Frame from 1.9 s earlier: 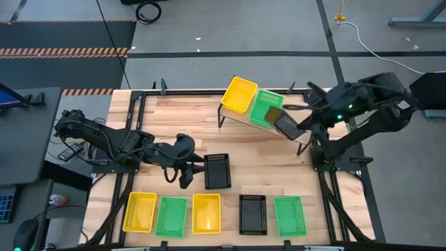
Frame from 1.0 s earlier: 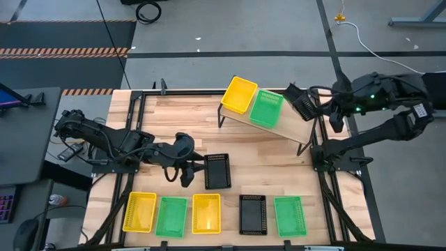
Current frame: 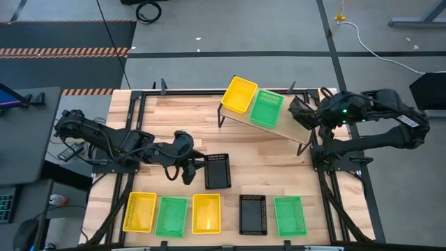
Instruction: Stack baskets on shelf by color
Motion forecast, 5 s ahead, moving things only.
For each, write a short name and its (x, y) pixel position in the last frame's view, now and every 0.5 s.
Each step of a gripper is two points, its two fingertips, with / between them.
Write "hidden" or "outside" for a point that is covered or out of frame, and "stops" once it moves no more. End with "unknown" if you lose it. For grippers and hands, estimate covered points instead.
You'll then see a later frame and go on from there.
yellow plastic basket: (206, 213) (206, 213) (206, 213) (206, 213) (206, 213) (206, 213) (206, 213) (206, 213) (206, 213) (205, 213) (215, 207)
robot's left gripper: (205, 156)/(208, 164) (205, 156)/(209, 163) (205, 156)/(209, 163) (207, 156)/(209, 163) (218, 168)/(219, 176) (213, 183)/(214, 193) (210, 197)/(209, 210) (206, 218)/(203, 233) (203, 228)/(201, 242) (201, 225)/(200, 236) (213, 228)/(213, 229)
robot's right gripper: (313, 121)/(313, 121) (309, 132)/(310, 131) (304, 134)/(304, 133) (306, 137)/(307, 135) (307, 139)/(308, 135) (306, 146)/(307, 141) (308, 147)/(308, 142) (307, 145)/(307, 139) (307, 144)/(307, 138) (309, 145)/(309, 140) (313, 153)/(312, 148)

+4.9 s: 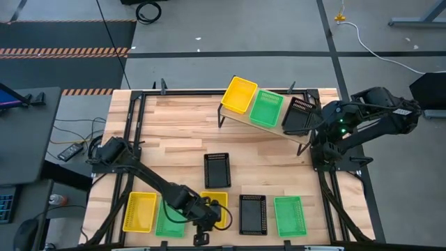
yellow plastic basket: (213, 211) (222, 195) (238, 149) (237, 105) (239, 87) (241, 89) (241, 92) (241, 92) (241, 91) (240, 93) (239, 95)
robot's left gripper: (212, 230)/(212, 231) (221, 210)/(221, 211) (237, 166)/(237, 166) (234, 119)/(233, 119) (233, 98)/(233, 99) (236, 103)/(235, 104) (236, 100)/(234, 105) (237, 96)/(235, 101) (238, 101)/(237, 102) (235, 102)/(234, 105) (234, 98)/(232, 104)
robot's right gripper: (312, 152)/(312, 146) (313, 160)/(313, 155) (315, 164)/(315, 158) (312, 160)/(313, 155) (304, 160)/(306, 156) stops

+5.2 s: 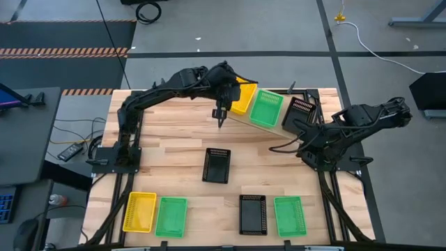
black plastic basket: (253, 215) (253, 215) (253, 215) (253, 215) (253, 215) (253, 215) (257, 208) (261, 193) (274, 165) (286, 141) (294, 128)
robot's left gripper: (235, 93)/(234, 100) (231, 123)/(230, 128) (235, 141)/(235, 144) (235, 168)/(236, 171) (230, 179)/(232, 183) (232, 176)/(234, 179) (232, 174)/(234, 178) (233, 171)/(234, 174) (229, 158)/(231, 162) (231, 154)/(232, 158) (229, 152)/(230, 156)
robot's right gripper: (296, 156)/(298, 151) (278, 173)/(281, 164) (270, 203)/(271, 192) (270, 231)/(269, 220) (264, 243)/(261, 231) (260, 243)/(258, 231) (260, 231)/(260, 230) (267, 214)/(267, 214) (282, 180)/(282, 180) (291, 152)/(291, 152) (301, 131)/(301, 130)

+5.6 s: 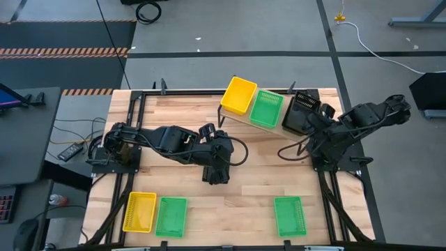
robot's left gripper: (229, 151)/(231, 154) (230, 152)/(231, 155) (229, 156)/(230, 159) (229, 155)/(230, 159) (229, 155)/(230, 158) (229, 156)/(230, 158) (229, 155)/(230, 158) (230, 147)/(230, 149) (239, 153)/(239, 155) (246, 163)/(246, 165) (244, 169)/(245, 171)
robot's right gripper: (303, 130)/(303, 129) (300, 132)/(300, 130) (300, 127)/(300, 127) (300, 125)/(300, 124) (299, 132)/(299, 131) (301, 136)/(303, 132) (303, 139)/(304, 135) (293, 147)/(294, 143) (307, 198)/(305, 193) (314, 229)/(312, 222) (306, 248)/(303, 236)

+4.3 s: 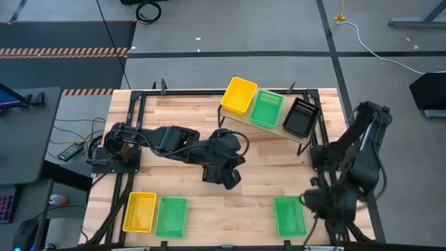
green plastic basket: (290, 216) (290, 216) (290, 216) (290, 216) (290, 216) (290, 216) (289, 214) (287, 204) (270, 175) (265, 133) (268, 97)
robot's left gripper: (244, 160)/(245, 162) (245, 167)/(246, 168) (243, 173)/(244, 174) (244, 170)/(244, 171) (244, 167)/(244, 167) (244, 167)/(244, 168) (241, 169)/(241, 171) (241, 169)/(242, 170) (239, 171)/(240, 172) (231, 167)/(231, 168) (235, 157)/(235, 158)
robot's right gripper: (315, 218)/(314, 213) (308, 242)/(306, 231) outside/(302, 241) outside/(299, 240) (298, 245)/(298, 242) (300, 246)/(299, 240) (298, 245)/(297, 235) (295, 228)/(295, 228) (274, 202)/(274, 202) (265, 154)/(265, 154) (267, 118)/(267, 118)

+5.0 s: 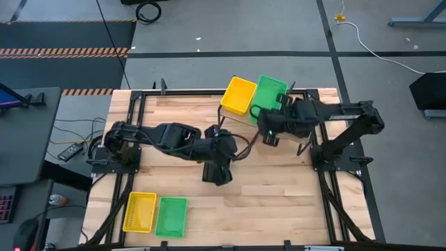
green plastic basket: (268, 97) (268, 101) (267, 104) stops
robot's left gripper: (235, 157)/(235, 158) (230, 145)/(231, 146) (229, 142)/(230, 142) (236, 152)/(236, 152) (229, 150)/(229, 151) (225, 149)/(226, 150) (221, 149)/(221, 150) (205, 165)/(205, 167) (194, 188)/(195, 199) (179, 213)/(181, 224) (165, 227)/(169, 237)
robot's right gripper: (267, 118)/(267, 118) (267, 120)/(267, 119) (268, 125)/(268, 125) (267, 124)/(267, 124) (267, 126)/(268, 122) (267, 124)/(269, 120) (268, 123)/(271, 118) (274, 134)/(276, 129) (275, 162)/(275, 156) (241, 187)/(241, 175) (223, 196)/(223, 184)

